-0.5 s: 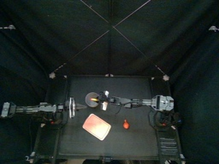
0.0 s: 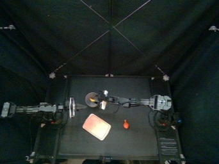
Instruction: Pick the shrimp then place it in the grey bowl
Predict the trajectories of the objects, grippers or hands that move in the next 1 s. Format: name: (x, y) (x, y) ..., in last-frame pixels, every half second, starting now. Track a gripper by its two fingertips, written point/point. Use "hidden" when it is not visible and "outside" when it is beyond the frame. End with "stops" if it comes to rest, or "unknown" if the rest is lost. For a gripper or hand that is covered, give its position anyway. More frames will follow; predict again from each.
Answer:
right gripper: (94, 97)/(92, 103) (99, 98)/(98, 104) (105, 99)/(104, 105)

